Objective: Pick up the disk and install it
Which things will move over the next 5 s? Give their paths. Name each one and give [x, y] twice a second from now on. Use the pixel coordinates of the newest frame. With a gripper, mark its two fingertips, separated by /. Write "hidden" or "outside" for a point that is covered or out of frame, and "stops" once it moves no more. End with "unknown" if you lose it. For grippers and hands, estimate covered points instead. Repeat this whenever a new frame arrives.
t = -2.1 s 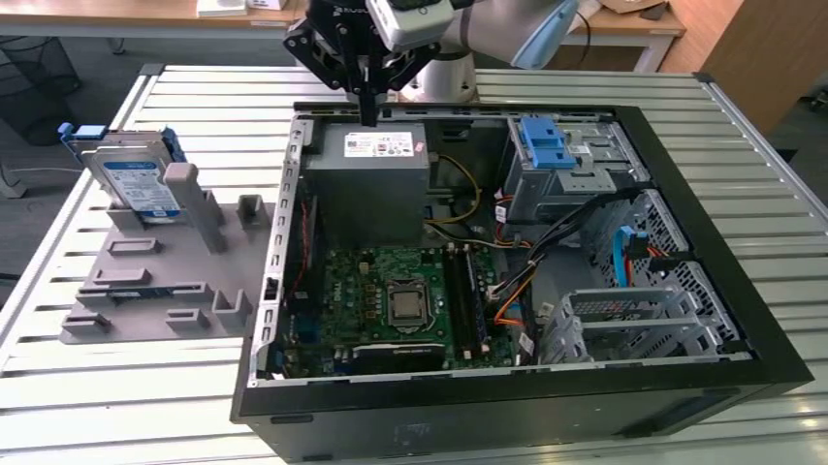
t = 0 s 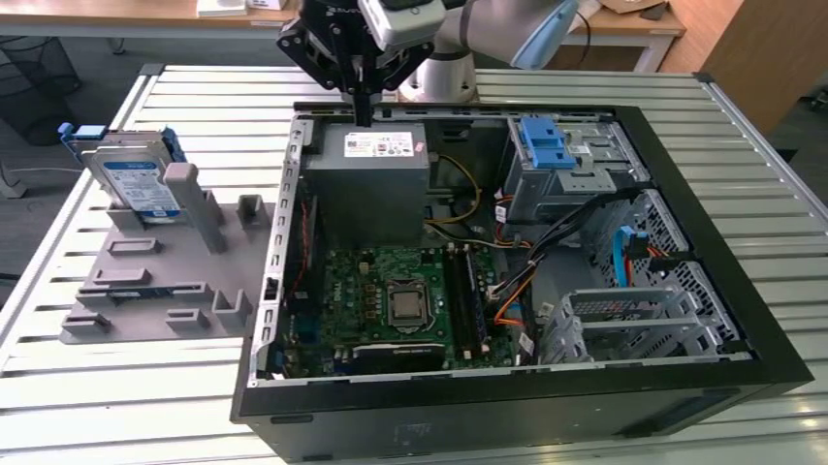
black robot gripper: [360, 127]/[366, 127] [358, 127]/[365, 127] [357, 127]/[363, 127] [354, 127]/[361, 127] [351, 127]/[357, 127] [348, 127]/[354, 127] [344, 127]/[351, 127] [341, 127]/[347, 127] [338, 128]/[344, 128] stops

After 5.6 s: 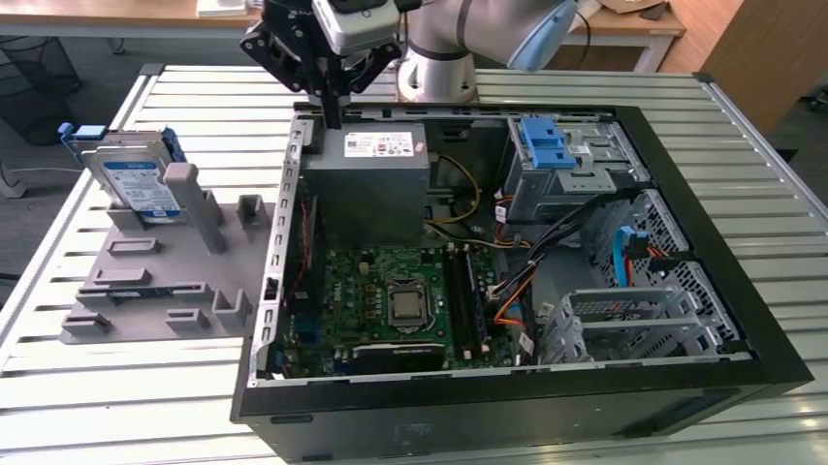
black robot gripper: [330, 128]/[336, 128] [329, 129]/[335, 129] [327, 129]/[334, 129] [325, 129]/[332, 129] [323, 129]/[329, 129] [321, 129]/[327, 129] [319, 130]/[326, 130] [318, 130]/[324, 130] stops

